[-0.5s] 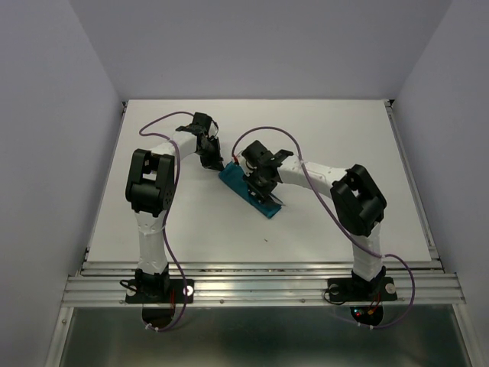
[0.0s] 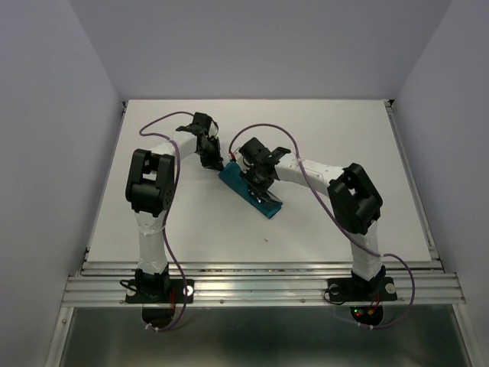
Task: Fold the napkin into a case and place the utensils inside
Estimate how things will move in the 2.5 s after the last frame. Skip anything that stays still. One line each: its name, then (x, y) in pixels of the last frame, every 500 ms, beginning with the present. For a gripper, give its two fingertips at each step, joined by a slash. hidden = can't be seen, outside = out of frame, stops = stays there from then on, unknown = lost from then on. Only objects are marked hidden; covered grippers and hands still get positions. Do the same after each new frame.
robot's left gripper: (224, 170)/(224, 170) (224, 170)/(224, 170) (224, 170)/(224, 170) (225, 170)/(225, 170) (218, 158)/(218, 158) (199, 127)/(199, 127)
robot's right gripper: (259, 191)/(261, 188) (258, 189)/(260, 187) (256, 190)/(261, 185) (256, 189)/(264, 181) (292, 155)/(318, 149) (330, 159)/(357, 167)

